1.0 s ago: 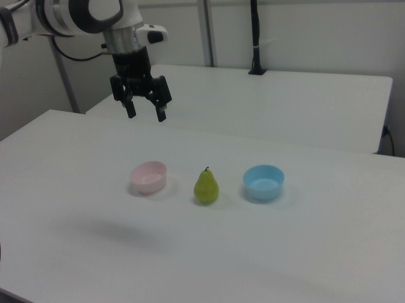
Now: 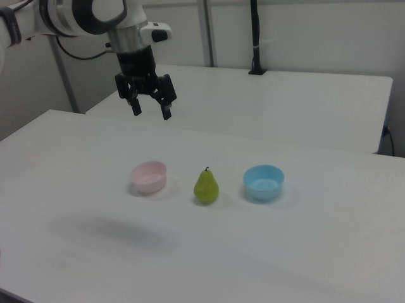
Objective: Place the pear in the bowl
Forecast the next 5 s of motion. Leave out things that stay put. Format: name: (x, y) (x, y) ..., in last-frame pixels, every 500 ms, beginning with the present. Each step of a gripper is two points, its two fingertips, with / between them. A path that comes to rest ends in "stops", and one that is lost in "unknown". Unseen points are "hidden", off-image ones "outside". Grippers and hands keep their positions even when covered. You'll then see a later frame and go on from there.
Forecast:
green pear: (206, 187) (206, 187) (206, 187) (206, 187) (206, 187) (206, 187) (202, 179) (188, 155) (172, 149) (154, 157) (146, 163)
gripper: (168, 118)/(140, 115) (188, 122)/(161, 117) (206, 151)/(181, 146) (211, 173)/(186, 168) (216, 185)/(189, 183) (218, 192)/(197, 190) (217, 187)/(198, 185) (206, 160)/(185, 158) (171, 148)/(152, 146) (155, 157)/(139, 154) (155, 172)/(139, 169)

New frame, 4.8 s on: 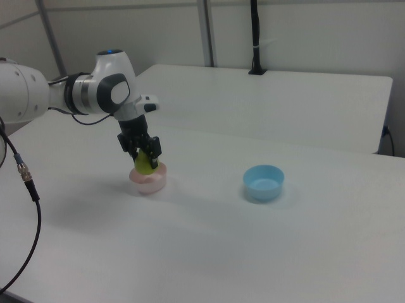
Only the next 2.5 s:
green pear: (145, 161) (146, 165) (148, 169) (149, 172) stops
gripper: (155, 167)/(139, 164) (157, 174)/(141, 171) (158, 176)/(138, 172) (155, 157)/(134, 152) (152, 134)/(127, 131) (149, 126)/(123, 122)

